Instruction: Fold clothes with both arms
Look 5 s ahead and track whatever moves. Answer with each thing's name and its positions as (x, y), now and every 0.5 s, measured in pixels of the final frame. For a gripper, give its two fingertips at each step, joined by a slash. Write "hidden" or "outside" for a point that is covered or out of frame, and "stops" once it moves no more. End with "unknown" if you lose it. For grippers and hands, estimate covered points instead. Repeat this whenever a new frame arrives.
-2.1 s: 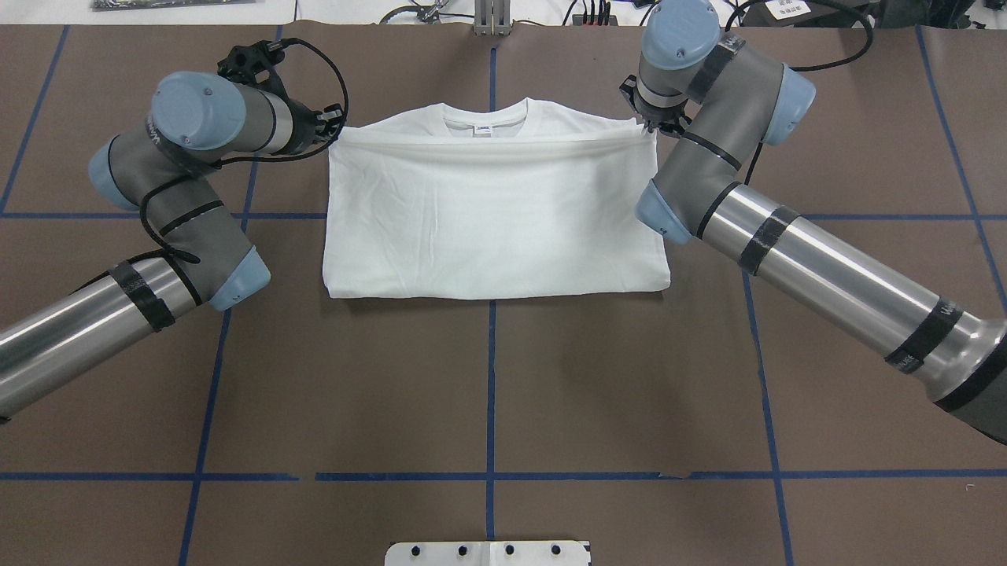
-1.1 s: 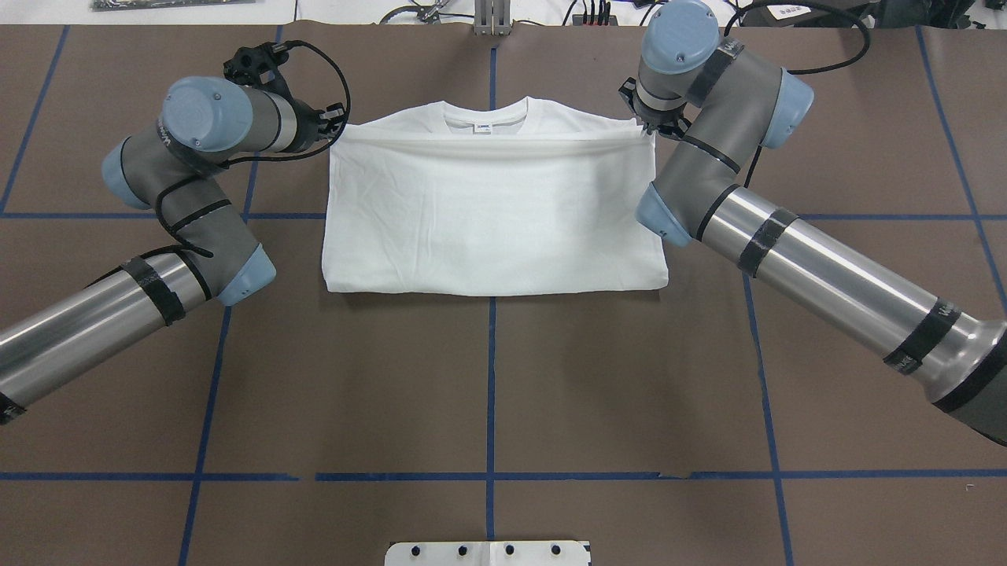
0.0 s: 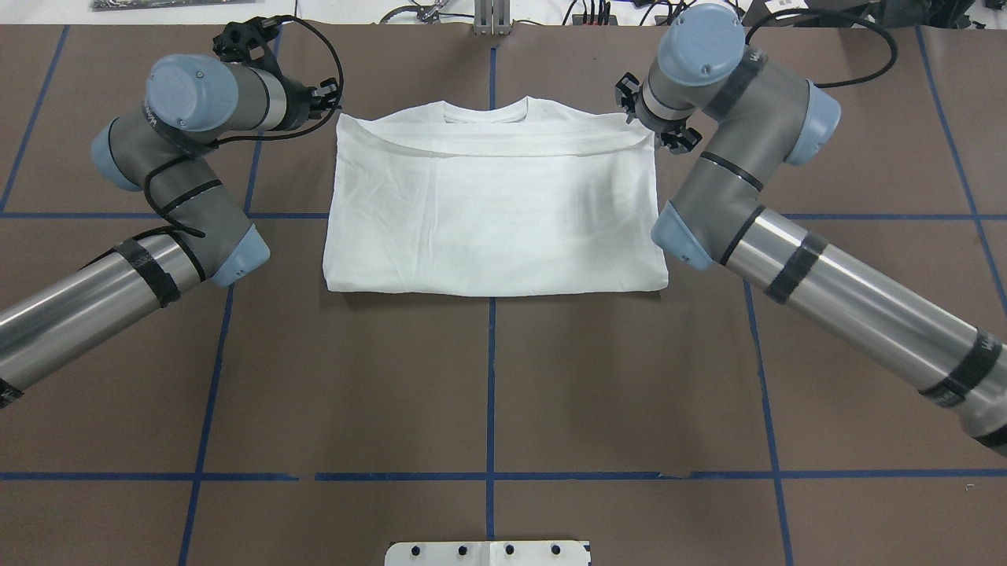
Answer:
white T-shirt: (494, 201) (494, 201) (494, 201) (494, 201) (521, 236) (548, 271) (575, 306) (583, 337) (591, 367) (595, 382) (595, 382)
robot's left gripper: (320, 113)/(339, 105) (318, 109)/(338, 101) (315, 111)/(335, 103) (313, 113)/(332, 104) (313, 113)/(333, 105) (319, 107)/(339, 99) (332, 125)/(353, 115) (331, 201)/(363, 180) (362, 302)/(394, 280) (383, 338)/(416, 317) (387, 344)/(414, 327)
robot's right gripper: (634, 122)/(658, 143) (637, 200)/(667, 228) (637, 252)/(667, 280) (642, 262)/(667, 285) (660, 279)/(661, 280) (677, 328)/(678, 329) (681, 470)/(682, 471) outside outside stops

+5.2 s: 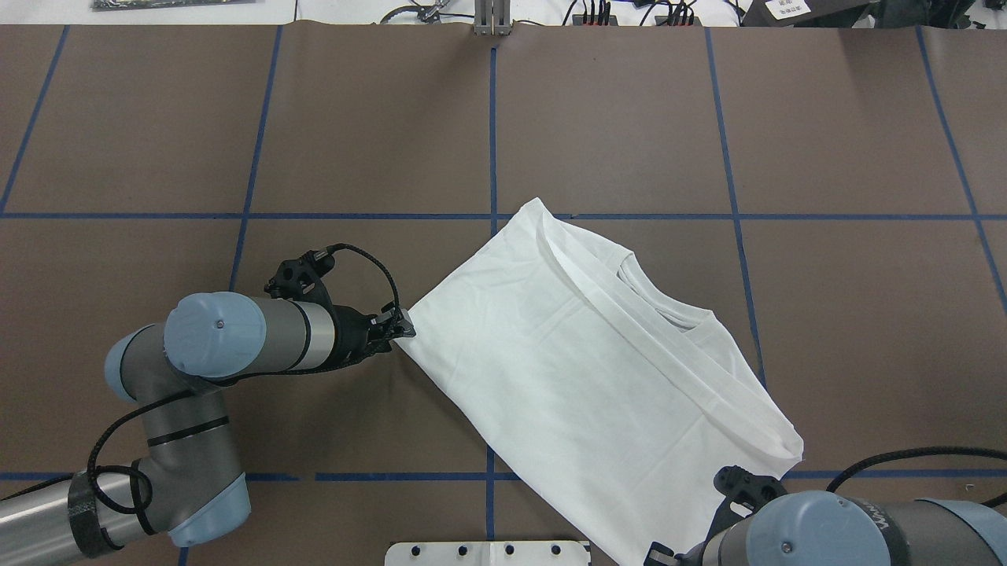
white T-shirt: (595, 382) (595, 382) (595, 382) (593, 382) (582, 374) (545, 335) (507, 297) (486, 275) stops
robot's left gripper: (388, 345)/(414, 329) (390, 344)/(408, 333) (392, 343)/(406, 334) (398, 337)/(399, 337) (387, 305)/(387, 304) (381, 228)/(382, 227) (383, 148)/(383, 147) (386, 123)/(389, 122) (371, 132)/(395, 119) (355, 138)/(379, 124) (344, 144)/(369, 130)
robot's right gripper: outside outside outside outside outside (651, 557)/outside (638, 478)/(698, 526) (600, 399)/(654, 445) (568, 384)/(627, 413) (549, 388)/(613, 397) (531, 392)/(594, 387)

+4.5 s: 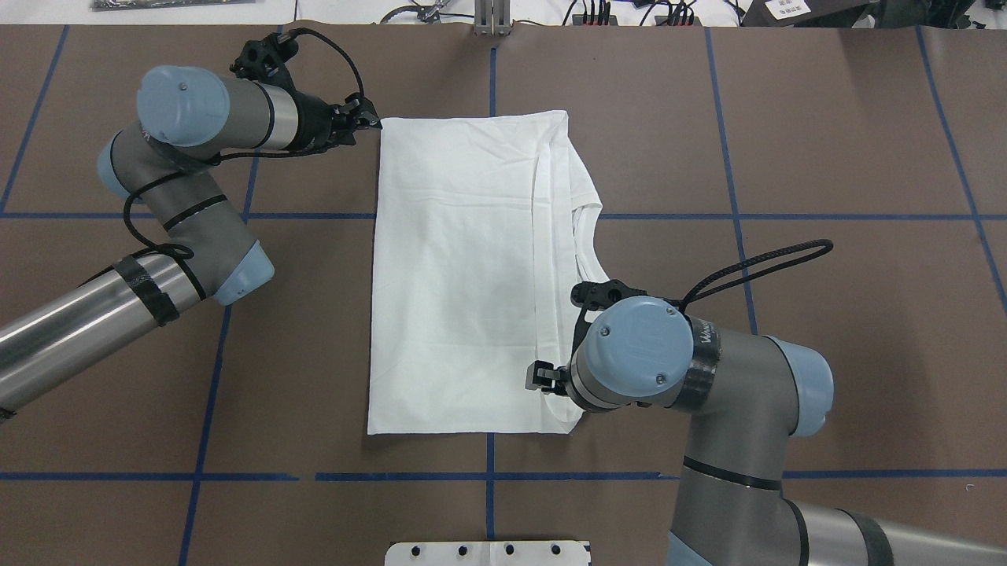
robot's left gripper: (355, 138)/(379, 124) (344, 144)/(368, 130) (340, 146)/(364, 132) stops
robot's right gripper: (549, 388)/(612, 397) (532, 392)/(594, 387) (548, 405)/(608, 395) (597, 407)/(658, 394) (612, 422)/(677, 417) (555, 391)/(610, 426) (552, 369)/(587, 421) (552, 370)/(585, 423) (548, 374)/(581, 426) (554, 381)/(578, 419) (564, 398)/(566, 402)

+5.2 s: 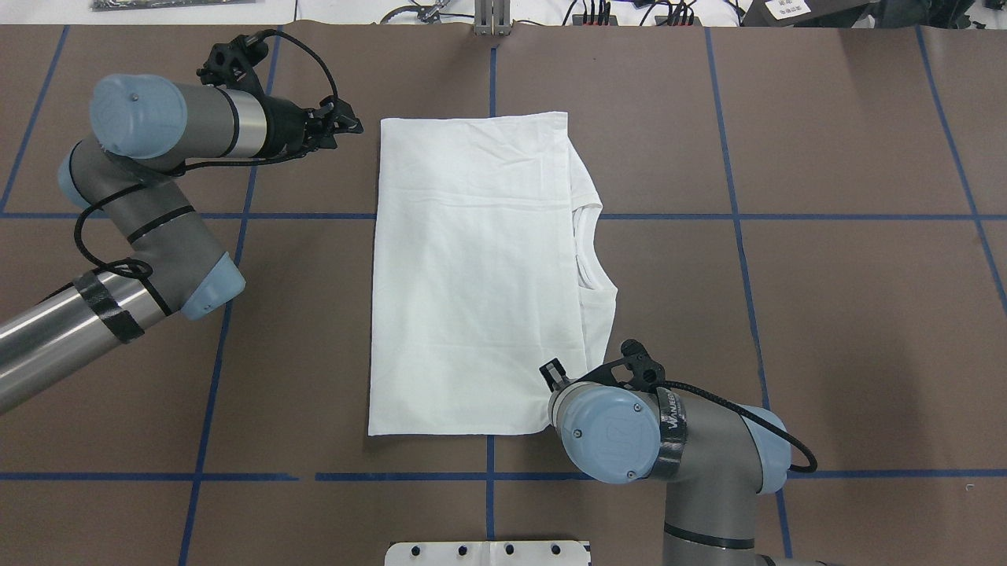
white T-shirt: (486, 275) (493, 284) (495, 287) (496, 288) (496, 288) (496, 288) (496, 288) (496, 288) (496, 288) (498, 296) (500, 319)
robot's left gripper: (336, 141)/(361, 127) (337, 145)/(361, 129) (322, 229)/(343, 209) (353, 360)/(373, 338) (375, 422)/(397, 400) (377, 436)/(398, 415) (377, 440)/(397, 421) (380, 450)/(399, 433) (388, 449)/(398, 440) (398, 445)/(399, 444) (406, 468)/(406, 467)
robot's right gripper: (564, 398)/(567, 401) (578, 399)/(580, 403) (580, 406)/(582, 410) (579, 406)/(581, 410) (578, 406)/(580, 410) (577, 406)/(580, 410) (577, 406)/(580, 410) (577, 407)/(579, 410) (577, 407)/(580, 410) (578, 410)/(581, 414) (602, 443)/(605, 447)

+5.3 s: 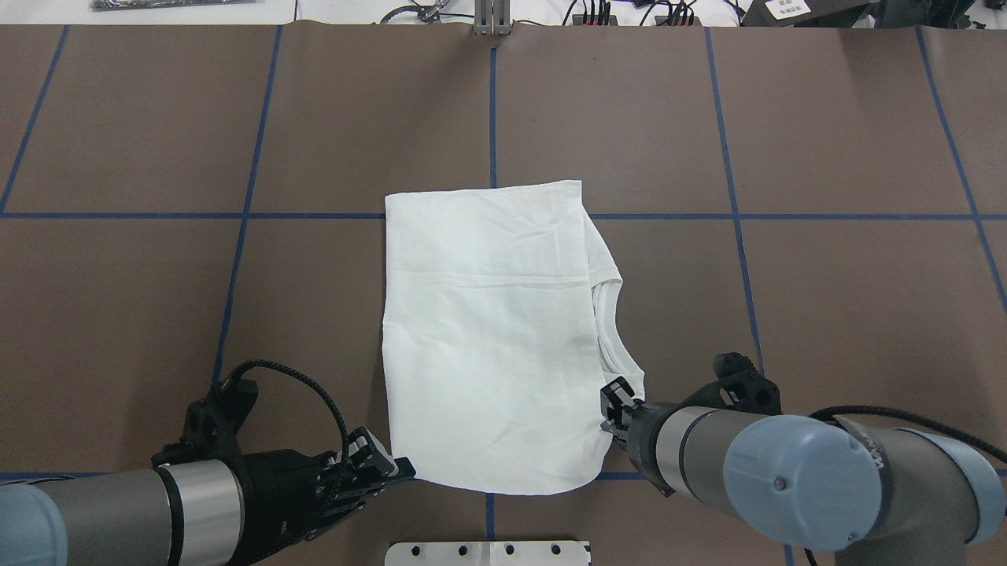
white T-shirt: (502, 338) (504, 309) (505, 282) (501, 268) (498, 255) (496, 244) stops
robot's left gripper: (412, 465)/(412, 464) (424, 358)/(425, 357) (408, 249)/(409, 249) (408, 214)/(409, 214) (400, 188)/(401, 187) (384, 166)/(392, 160) (344, 145)/(369, 127) (265, 150)/(294, 141) (96, 147)/(127, 154) outside outside
robot's right gripper: (608, 421)/(610, 426) (587, 319)/(590, 323) (572, 239)/(574, 242) (556, 208)/(559, 211) (550, 188)/(553, 192) (559, 154)/(582, 174) (637, 108)/(684, 137) (756, 100)/(810, 118) (943, 120)/(1000, 125) outside outside

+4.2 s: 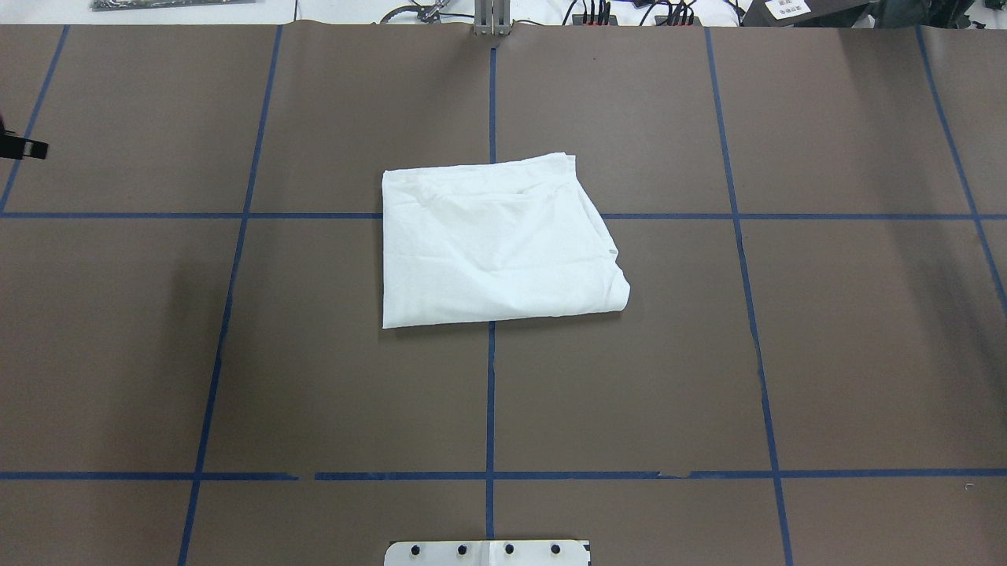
robot's left gripper: (7, 138)/(38, 149) outside outside outside outside outside outside outside outside outside outside

